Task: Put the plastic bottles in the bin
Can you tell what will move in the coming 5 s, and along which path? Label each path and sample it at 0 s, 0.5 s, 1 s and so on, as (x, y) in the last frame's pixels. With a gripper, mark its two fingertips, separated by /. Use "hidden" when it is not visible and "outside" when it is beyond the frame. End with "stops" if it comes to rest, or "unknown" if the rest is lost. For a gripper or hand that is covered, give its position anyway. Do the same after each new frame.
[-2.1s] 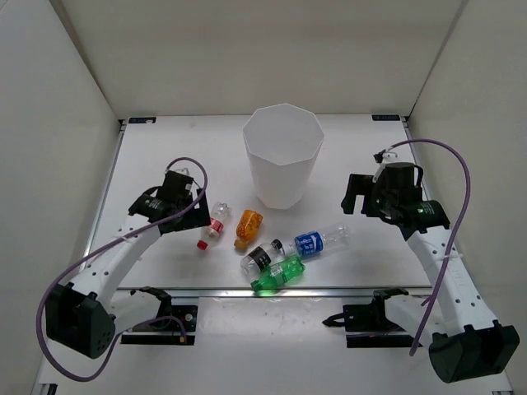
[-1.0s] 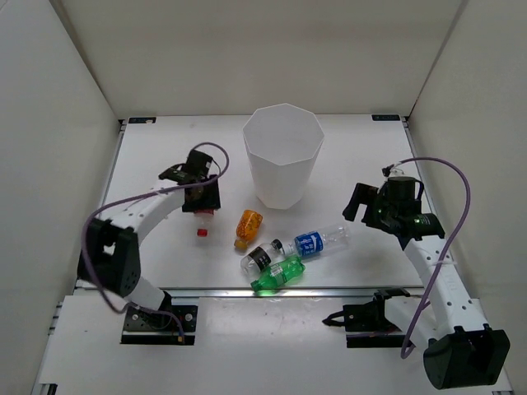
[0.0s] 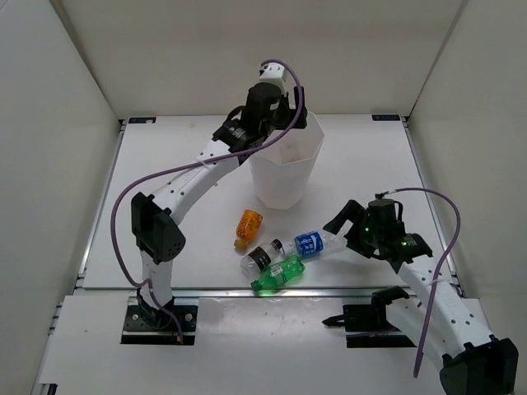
clear bottle with blue label: (318, 242) (318, 242) (328, 235) (349, 181) (324, 125) (282, 159) (279, 191) stops
orange bottle: (248, 229) (248, 229) (248, 229) (248, 229) (248, 229) (248, 229) (247, 228) (237, 219) (242, 156) (286, 120) (296, 155)
robot's left gripper: (276, 110)/(305, 111) (195, 175)/(223, 171) (179, 233)/(206, 225) (186, 233)/(213, 226) (193, 233)/(220, 228) (209, 228)/(234, 225) (235, 225)/(259, 227) (234, 220)/(253, 222) (226, 125)/(248, 122) (270, 104)/(300, 102) (218, 153)/(248, 152)
robot's right gripper: (325, 227)/(348, 244) (324, 229)/(345, 249) (327, 224)/(343, 238) (369, 167)/(384, 179) (318, 78)/(340, 78) (273, 113)/(305, 104) (341, 133)/(375, 134) (345, 197)/(374, 203) (335, 219)/(363, 222) (320, 232)/(348, 226) (288, 274)/(298, 247)

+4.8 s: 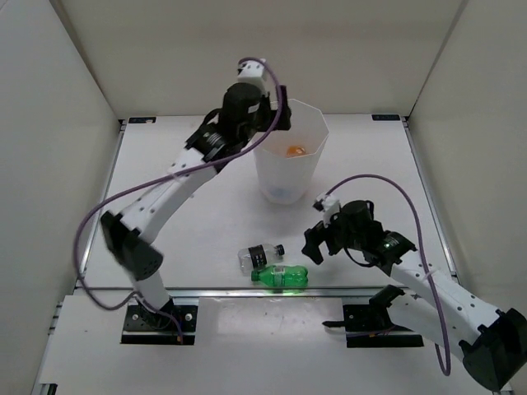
green bottle: (281, 276) (280, 279) (278, 259) (276, 148) (284, 141) (279, 149) (275, 149) (275, 149) (275, 149) (268, 154) (267, 155)
clear bottle with black label: (260, 256) (260, 257) (260, 257) (260, 256) (260, 256) (263, 254) hidden hidden (277, 81) (292, 131) (284, 142)
robot's left gripper: (257, 110)/(288, 111) (185, 227)/(212, 223) (185, 234)/(212, 229) (194, 246)/(219, 244) (212, 247)/(235, 250) (241, 248)/(262, 260) (248, 250)/(267, 267) (279, 203)/(295, 215) (271, 91)/(292, 92) (257, 113)/(288, 114) (164, 197)/(191, 186)
robot's right gripper: (302, 251)/(322, 232) (283, 293)/(288, 265) (287, 291)/(291, 272) (267, 165)/(282, 148) (280, 133)/(308, 118) (340, 146)/(371, 142) (354, 197)/(383, 200) (357, 217)/(385, 224) (357, 218)/(386, 225) (361, 211)/(390, 219) (359, 215)/(388, 224)

